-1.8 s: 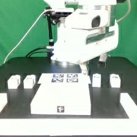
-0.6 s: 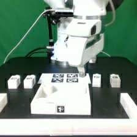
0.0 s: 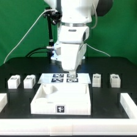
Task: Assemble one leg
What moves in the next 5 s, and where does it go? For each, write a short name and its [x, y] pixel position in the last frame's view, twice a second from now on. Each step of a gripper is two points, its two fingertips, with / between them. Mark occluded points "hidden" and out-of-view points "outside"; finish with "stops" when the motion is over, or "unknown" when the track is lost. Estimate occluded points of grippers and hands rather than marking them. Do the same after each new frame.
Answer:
white square tabletop: [62, 99] [62, 99] [62, 99] [63, 98] [69, 99] [81, 102] [93, 105] [98, 106] stops
gripper: [74, 78]/[77, 70] [70, 81]/[69, 74] [66, 92]/[66, 83] [66, 91]/[66, 85] [66, 88]/[66, 88] [69, 89]/[69, 89] [89, 94]/[89, 93] [96, 97]/[96, 96] [96, 100]/[94, 93] [96, 101]/[94, 91] [98, 81]/[99, 75]

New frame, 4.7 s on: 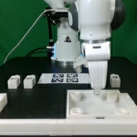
white table leg with tags: [115, 81] [115, 81] [115, 81] [115, 81] [115, 81] [115, 81] [115, 81] [115, 81] [115, 81] [115, 75] [115, 68]
gripper: [97, 96]/[95, 87] [98, 81]/[98, 75] [93, 81]/[104, 75] [105, 81]/[124, 78] [107, 82]/[126, 79] [106, 83]/[125, 81] [108, 83]/[126, 81] [107, 84]/[124, 82] [111, 83]/[119, 83] [110, 74]/[118, 74] [112, 70]/[120, 70]

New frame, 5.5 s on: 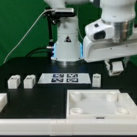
white table leg with tags: [116, 69] [113, 72] [115, 77] [114, 80] [117, 87] [121, 92] [125, 97] [125, 98] stops
gripper: [112, 69]/[121, 67] [109, 69]/[118, 67] [110, 73]/[121, 71] [109, 75]/[120, 73] [110, 81]/[121, 80] [118, 86]/[130, 84] [119, 91]/[130, 89] [119, 93]/[130, 91] [114, 92]/[136, 89] [113, 92]/outside [111, 93]/[136, 88]

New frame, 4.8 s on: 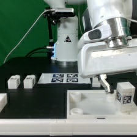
gripper: [114, 93]/outside [113, 90]/outside [115, 91]/outside [110, 93]/[135, 86] [116, 91]/[128, 88] [116, 89]/[129, 89] [121, 87]/[132, 90] [117, 87]/outside [111, 92]/outside [114, 94]/outside [119, 93]/[130, 89]

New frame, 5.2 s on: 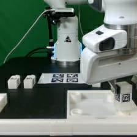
gripper: [119, 93]/[130, 89] [117, 92]/[131, 93] [121, 91]/[132, 94] [119, 89]/[136, 96] [112, 94]/outside [108, 99]/[133, 93] [113, 98]/[128, 94] [115, 97]/[127, 95] [120, 94]/[132, 97] [123, 94]/[132, 99] [115, 93]/outside

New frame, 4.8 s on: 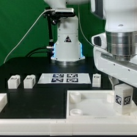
gripper: [120, 92]/[136, 101] [112, 95]/outside [112, 97]/[136, 90] [116, 96]/[131, 91] [118, 95]/[129, 93] [119, 93]/[131, 95] [122, 93]/[131, 98] [118, 92]/[135, 99] [112, 94]/outside [112, 97]/outside [117, 97]/[131, 93]

